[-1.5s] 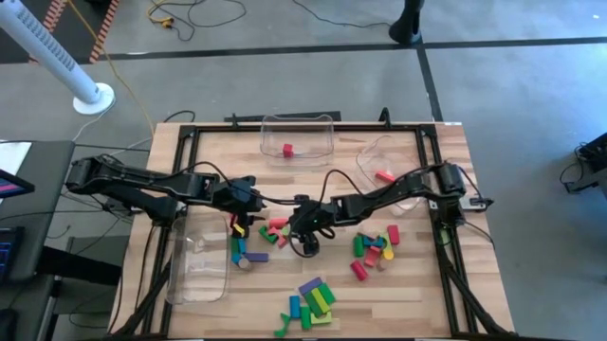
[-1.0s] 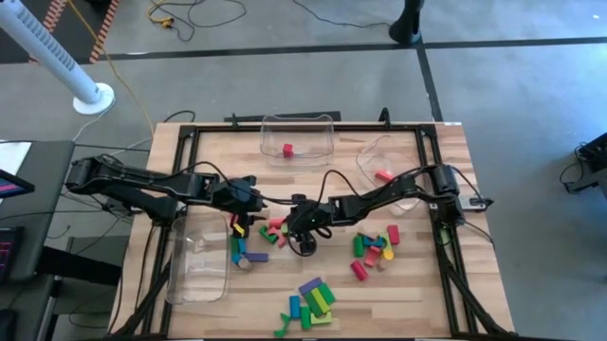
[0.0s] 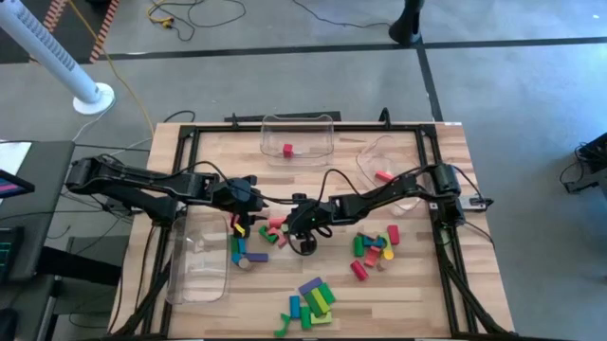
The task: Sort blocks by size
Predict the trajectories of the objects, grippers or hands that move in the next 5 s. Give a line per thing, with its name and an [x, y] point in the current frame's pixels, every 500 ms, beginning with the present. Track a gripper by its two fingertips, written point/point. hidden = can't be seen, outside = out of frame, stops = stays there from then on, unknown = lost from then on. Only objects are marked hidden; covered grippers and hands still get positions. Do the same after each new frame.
light green cylinder block: [286, 228] [287, 221] [287, 214] [285, 213] [284, 210] [280, 211] [261, 214] [230, 222] [215, 229] [211, 230] [209, 230]
robot's left gripper: [268, 208]/[267, 218] [275, 210]/[273, 221] [285, 209]/[282, 219] [286, 209]/[283, 219] [287, 209]/[285, 219] [286, 208]/[285, 217] [267, 210]/[265, 218] [229, 216]/[229, 224] [211, 233]/[211, 241] stops
robot's right gripper: [285, 233]/[284, 223] [287, 225]/[285, 215] [288, 219]/[286, 208] [284, 216]/[283, 204] [283, 215]/[281, 203] [284, 215]/[282, 202] [290, 211]/[289, 193] [306, 214]/[303, 198] [309, 215]/[307, 199] stops

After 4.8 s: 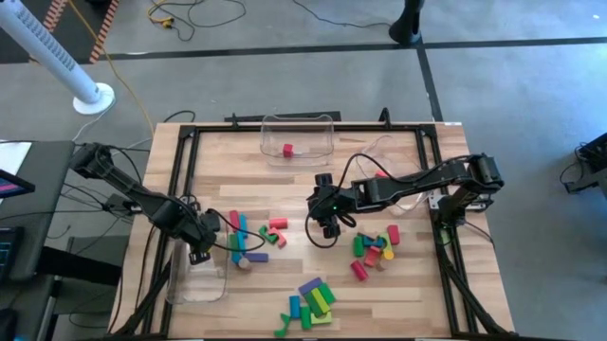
robot's left gripper: [207, 234]/[208, 243] [214, 229]/[215, 241] [235, 220]/[235, 233] [252, 218]/[250, 231] [262, 230]/[261, 242] [264, 242]/[263, 253] [264, 250]/[263, 262] [262, 249]/[262, 260] [263, 249]/[263, 257] [270, 247]/[269, 253] [284, 224]/[282, 230]
robot's right gripper: [310, 216]/[307, 199] [311, 216]/[309, 200] [314, 218]/[311, 202] [320, 224]/[316, 207] [324, 224]/[321, 208] [333, 227]/[330, 211] [340, 229]/[337, 214] [343, 231]/[340, 215] [343, 228]/[340, 211] [344, 227]/[342, 211] [353, 215]/[353, 198]

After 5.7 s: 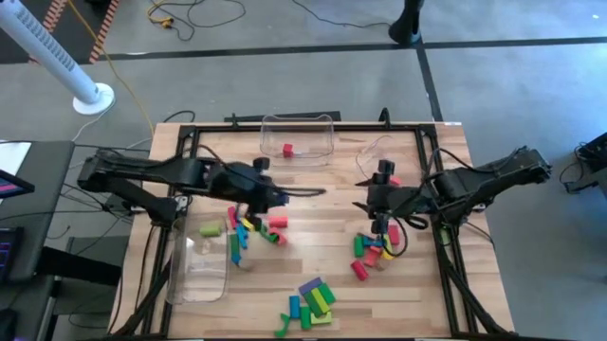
purple rectangular block: [282, 199] [300, 197] [309, 192] [311, 189] [316, 191] [316, 190] [317, 189] [324, 181] [348, 153] hidden hidden
robot's left gripper: [286, 196]/[285, 203] [305, 194]/[303, 202] [314, 188]/[311, 196] [312, 184]/[309, 193] [319, 187]/[316, 195] [319, 187]/[316, 196] [319, 185]/[315, 195] [311, 174]/[306, 187] [294, 187]/[288, 198] [287, 206]/[280, 216] [285, 213]/[278, 223]
robot's right gripper: [353, 203]/[356, 184] [325, 209]/[327, 189] [312, 200]/[316, 180] [309, 197]/[313, 176] [305, 197]/[308, 178] [307, 194]/[309, 182] [308, 192]/[310, 181] [314, 186]/[317, 176] [350, 164]/[354, 156] [381, 159]/[387, 153] [389, 171]/[395, 165]

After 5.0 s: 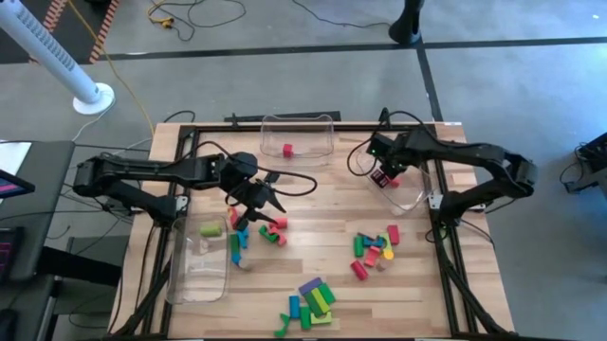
robot's right gripper: [389, 171]/[395, 165] [390, 179]/[396, 174] [388, 181]/[395, 175] [388, 181]/[395, 175] [386, 179]/[393, 172] [378, 175]/[385, 168] [361, 187]/[365, 178] [371, 229]/[373, 217] [366, 233]/[369, 222] [363, 233]/[365, 223] [361, 231]/[364, 221]

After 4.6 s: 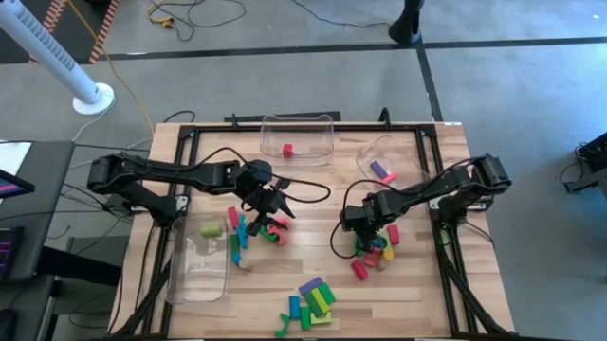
robot's left gripper: [294, 219]/[288, 228] [294, 219]/[288, 228] [294, 219]/[288, 228] [293, 219]/[287, 228] [296, 213]/[290, 223] [298, 208]/[294, 218] stops
robot's right gripper: [363, 233]/[365, 223] [359, 233]/[362, 222] [355, 233]/[359, 222] [356, 234]/[359, 224] [347, 230]/[350, 223] [343, 227]/[344, 222] [343, 233]/[344, 221] [342, 231]/[342, 221] [345, 229]/[345, 220] [345, 227]/[345, 222] [341, 226]/[341, 222]

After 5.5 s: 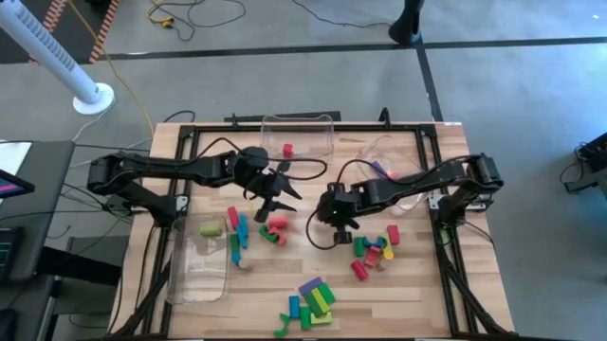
small natural wood block: hidden [308, 202] [303, 195] [301, 192] [300, 189] [299, 187] [293, 170] hidden hidden hidden [307, 152]
robot's left gripper: [301, 200]/[297, 210] [301, 199]/[296, 210] [304, 190]/[299, 207] [304, 181]/[302, 197] [303, 181]/[302, 191] [303, 181]/[302, 190] [300, 153]/[301, 161] [305, 133]/[307, 140] [303, 132]/[305, 138] stops
robot's right gripper: [326, 221]/[325, 218] [315, 207]/[315, 203] [309, 201]/[309, 197] [304, 198]/[304, 193] [304, 192]/[304, 188] [306, 192]/[307, 185] [327, 193]/[331, 178] [333, 206]/[337, 192] [339, 216]/[341, 201] stops

